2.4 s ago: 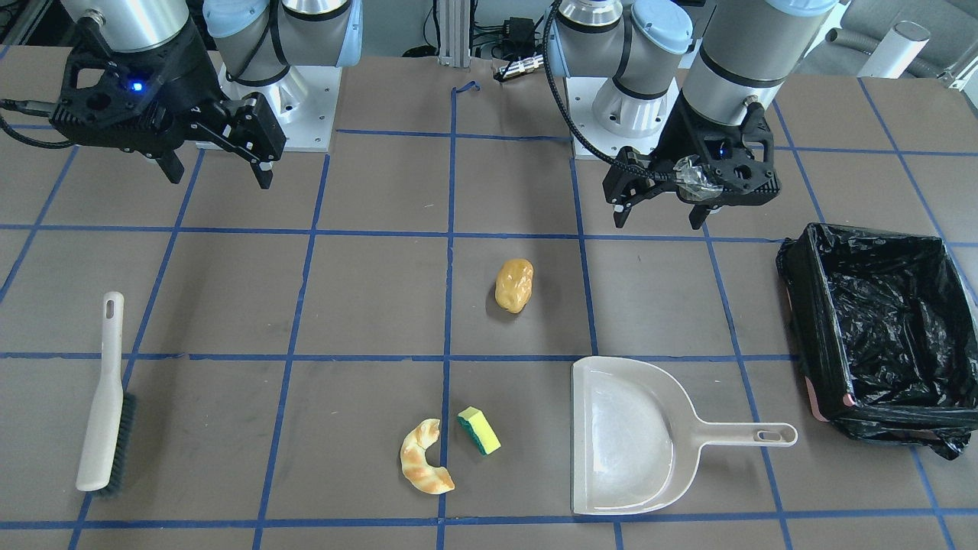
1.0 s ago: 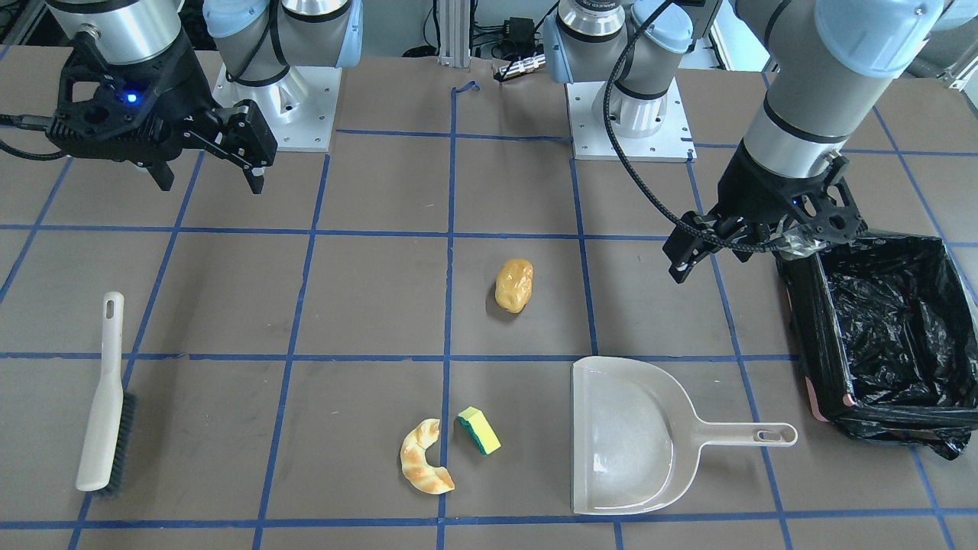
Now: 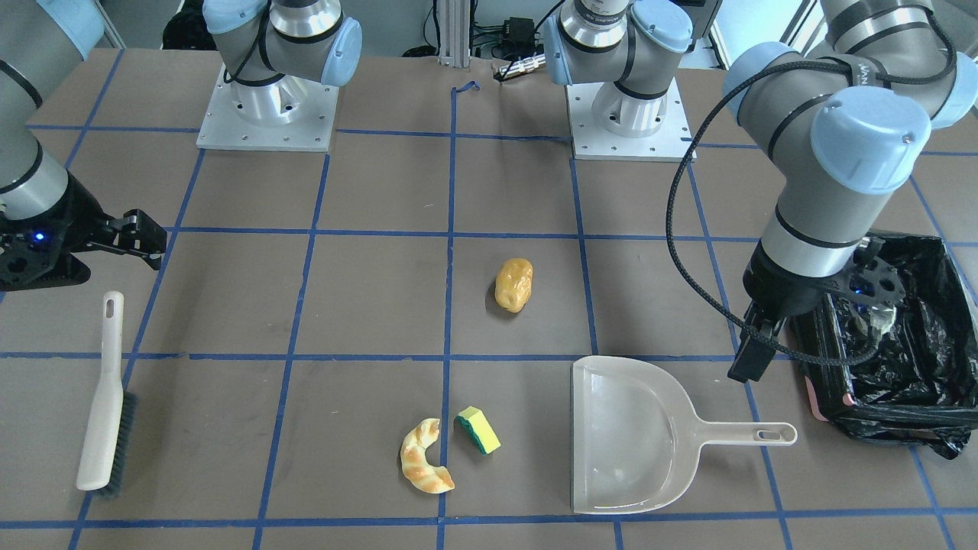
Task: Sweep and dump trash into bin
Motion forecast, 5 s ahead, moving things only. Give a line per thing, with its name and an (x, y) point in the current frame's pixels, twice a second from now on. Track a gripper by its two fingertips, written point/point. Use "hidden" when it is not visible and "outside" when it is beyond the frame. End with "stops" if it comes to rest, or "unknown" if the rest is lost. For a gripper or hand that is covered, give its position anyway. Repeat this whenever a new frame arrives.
white hand brush: (105, 403) (105, 403) (105, 403) (105, 403) (105, 403) (105, 404) (114, 405) (168, 398) (222, 390) (281, 383) (343, 377)
robot's left gripper: (750, 324)/(736, 377) (755, 365)/(748, 423) (757, 403)/(755, 463) (757, 419)/(757, 479) (750, 418)/(753, 477) (748, 422)/(753, 474) (748, 430)/(753, 467) (751, 437)/(754, 459) (769, 429)/(772, 450) (744, 429)/(748, 450) (742, 428)/(746, 450)
robot's right gripper: (155, 264)/(81, 271) (145, 290)/(76, 299) (148, 305)/(84, 316) (147, 313)/(87, 322) (141, 317)/(90, 324) (132, 323)/(110, 325) (127, 325)/(108, 327) (153, 319)/(134, 319) (244, 308)/(226, 305) (319, 293)/(302, 289) (387, 280)/(372, 275)

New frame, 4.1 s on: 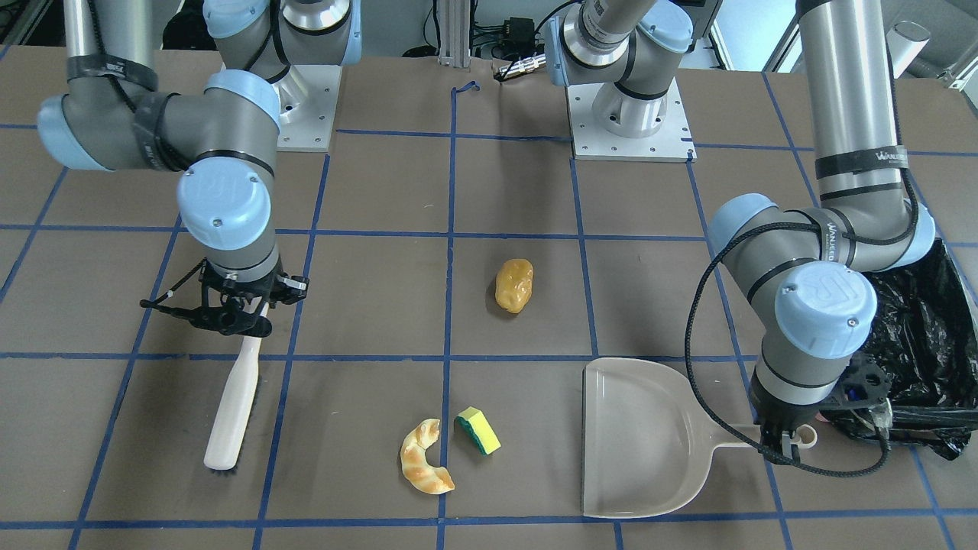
white hand brush: (238, 388) (300, 381) (361, 375) (430, 380) (506, 396) (581, 412) (602, 403) (568, 443) (530, 488) (519, 538) (539, 540)
white dustpan: (660, 437) (653, 438) (645, 439) stops
curved croissant: (423, 457) (423, 457) (423, 457) (454, 472) (515, 500) (574, 528) (555, 522) stops
yellow-green sponge: (478, 431) (478, 431) (478, 431) (509, 435) (569, 443) (628, 451) (645, 452) stops
robot's left gripper: (764, 428)/(767, 450) (741, 429)/(745, 450) stops
robot's right gripper: (269, 303)/(251, 300) (340, 289)/(324, 284) (403, 282)/(388, 277) (452, 306)/(437, 302) (517, 326)/(502, 324) (594, 329)/(578, 327) (621, 319)/(605, 317) (582, 317)/(565, 316) (513, 367)/(496, 370) (497, 424)/(479, 428) (523, 420)/(506, 422)

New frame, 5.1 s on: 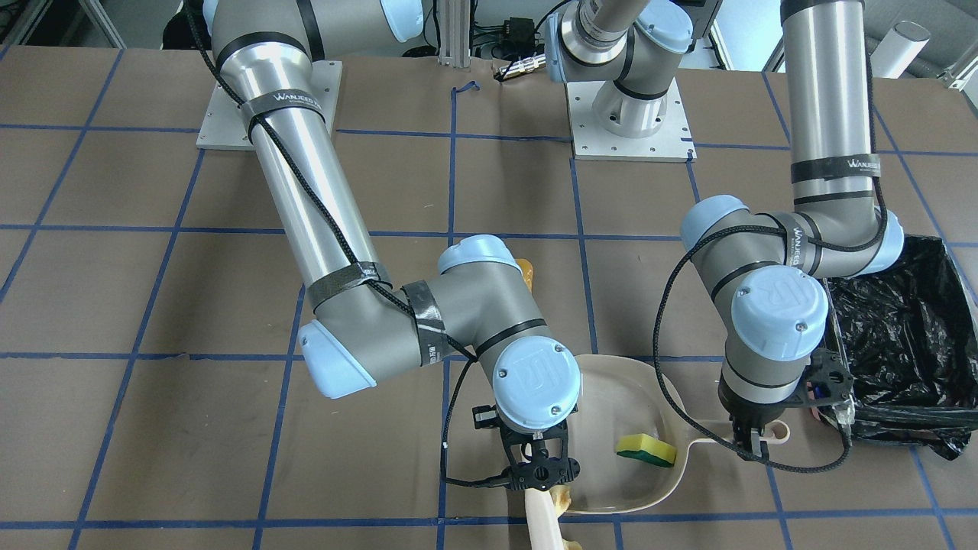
white hand brush: (544, 539) (543, 491) (545, 451) (558, 428) (586, 401) (606, 388) (585, 374) (550, 359) (504, 324) (447, 273) (436, 236)
white dustpan: (640, 435) (641, 435) (642, 434) (642, 434) (642, 434) (642, 434) (639, 433) (636, 433) (639, 413) (647, 376) (651, 339)
curved croissant: (558, 521) (565, 518) (568, 518) (565, 518) (572, 497) (581, 482) (584, 476) (584, 473) (589, 451) (598, 413) (603, 375)
yellow-green sponge: (646, 449) (647, 449) (648, 449) (648, 449) (648, 449) (653, 448) (653, 452) (652, 458) (654, 440) (659, 400) (661, 360)
robot's left gripper: (737, 424)/(741, 445) (739, 423)/(743, 445) (740, 423)/(744, 444) (741, 423)/(744, 445) (741, 423)/(744, 445) (741, 423)/(744, 445) (740, 423)/(744, 445) (739, 423)/(743, 445) (734, 410)/(738, 431) (741, 367)/(745, 388) (743, 328)/(746, 347)
robot's right gripper: (529, 416)/(512, 418) (535, 378)/(519, 381) (525, 346)/(510, 348) (547, 327)/(532, 329) (583, 305)/(567, 306) (607, 293)/(591, 293) (609, 283)/(593, 283) (569, 256)/(552, 257) (493, 214)/(477, 214) (449, 172)/(434, 171) (457, 152)/(443, 148)

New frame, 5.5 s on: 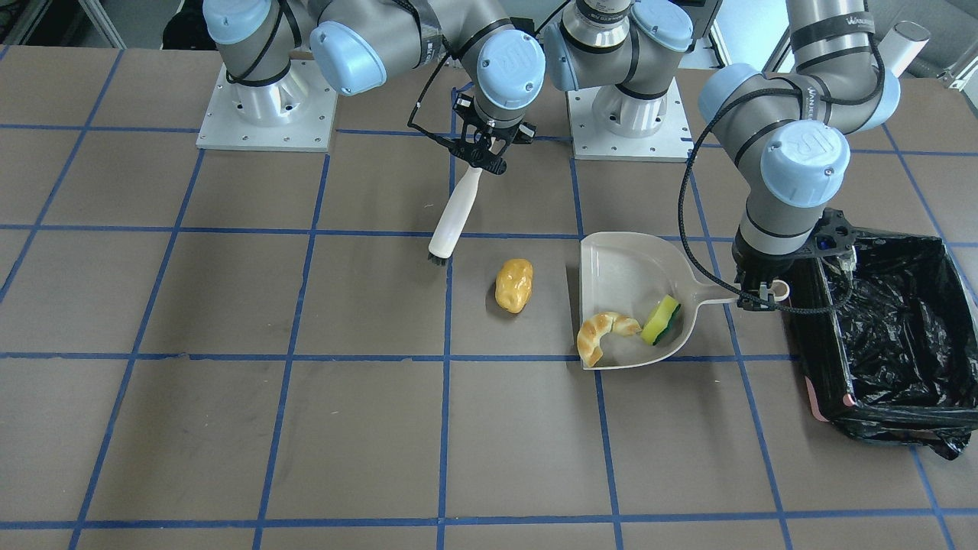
white hand brush: (457, 208) (471, 217) (486, 227) (501, 236) (501, 238) (526, 249) (555, 263) (584, 276) (559, 283) (520, 288) (454, 302)
white dustpan: (651, 301) (647, 302) (643, 304) (639, 306) (633, 304) (633, 304) (633, 305) (633, 305) (630, 307) (627, 309) (639, 310)
yellow-brown potato: (515, 284) (515, 285) (516, 285) (516, 286) (518, 284) (547, 292) (581, 301) (615, 310) (620, 313) (619, 314) (631, 315)
curved croissant: (605, 335) (600, 335) (595, 336) (590, 336) (586, 335) (588, 338) (592, 342) (595, 346) (593, 348) (589, 350) (601, 352)
yellow-green sponge: (660, 319) (656, 322) (652, 325) (648, 328) (643, 328) (643, 329) (645, 330) (646, 331) (644, 334) (642, 336) (655, 338)
robot's left gripper: (740, 288)/(743, 306) (735, 283)/(738, 301) (730, 292)/(732, 309) (729, 303)/(730, 320) (722, 305)/(723, 322) (721, 306)/(722, 322) (722, 306)/(723, 323) (723, 307)/(724, 324) (724, 307)/(725, 324) (722, 309)/(722, 325) (718, 313)/(719, 331)
robot's right gripper: (497, 135)/(484, 129) (512, 153)/(500, 147) (532, 165)/(519, 160) (536, 167)/(523, 162) (536, 168)/(524, 163) (543, 176)/(531, 171) (578, 192)/(564, 188) (609, 206)/(595, 202) (596, 194)/(583, 190) (561, 193)/(547, 189) (471, 210)/(456, 208)

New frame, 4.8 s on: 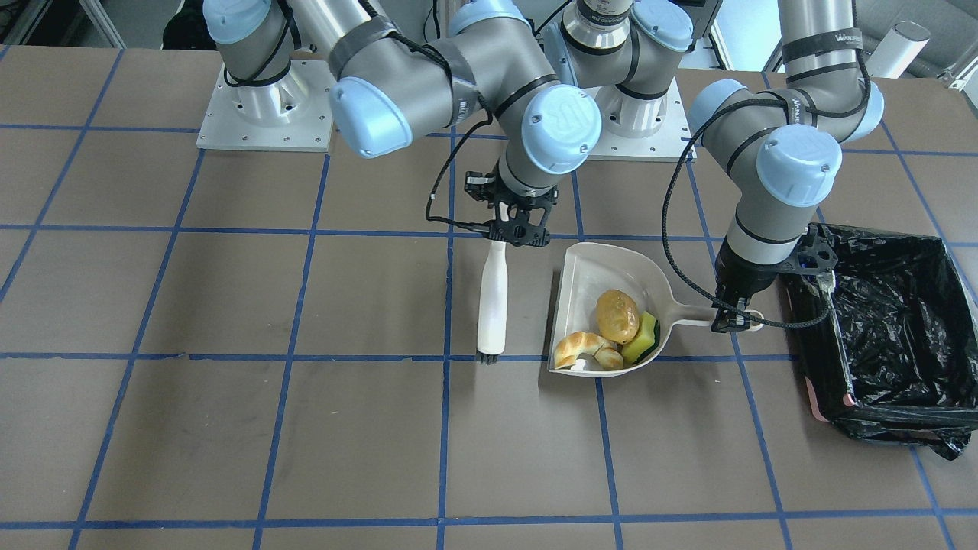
white hand brush: (494, 292) (370, 325) (246, 358) (165, 381) (127, 393) (100, 401) stops
white dustpan: (625, 310) (667, 310) (710, 310) (769, 296) (844, 269) (905, 255) (932, 269) (958, 283) (976, 296) (976, 305) (976, 313)
yellow-brown potato: (617, 315) (661, 314) (705, 313) (764, 300) (838, 275) (899, 260) (928, 272) (957, 284) (962, 292) (898, 288) (837, 284)
curved croissant: (587, 351) (630, 354) (673, 356) (731, 342) (803, 312) (863, 293) (892, 304) (921, 314) (932, 324) (887, 330) (845, 336)
yellow-green sponge: (640, 338) (687, 340) (734, 343) (793, 330) (865, 304) (915, 286) hidden hidden hidden hidden (976, 335)
robot's left gripper: (717, 313)/(718, 330) (733, 315)/(734, 334) (793, 320)/(798, 340) (897, 300)/(903, 320) (973, 278)/(976, 296) outside outside outside outside outside outside
robot's right gripper: (507, 205)/(491, 202) (386, 223)/(369, 222) (271, 256)/(252, 255) (173, 301)/(153, 300) (136, 310)/(117, 310) (123, 315)/(104, 315) (127, 313)/(109, 313) (128, 316)/(108, 316) (134, 328)/(78, 327) (117, 325)/(46, 323) (76, 288)/outside

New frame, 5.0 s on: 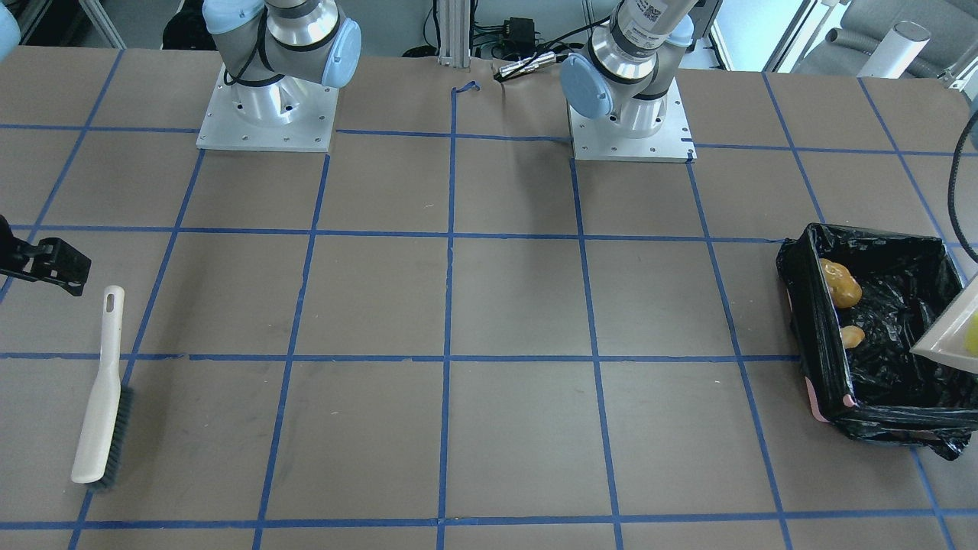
white dustpan: (976, 313) (976, 313) hidden hidden hidden hidden (933, 318) (848, 327) (763, 337) (702, 355) (674, 385)
yellow-green sponge: (976, 335) hidden hidden hidden (917, 353) stops
robot's left gripper: outside outside outside outside outside outside outside outside (890, 333)/(888, 355) (813, 367)/(816, 389) (767, 395)/(770, 416)
robot's right gripper: (77, 290)/outside (104, 216)/(11, 212) (242, 183)/(156, 174) (269, 202)/(184, 199) (270, 190)/(185, 191) (268, 185)/(181, 186) stops

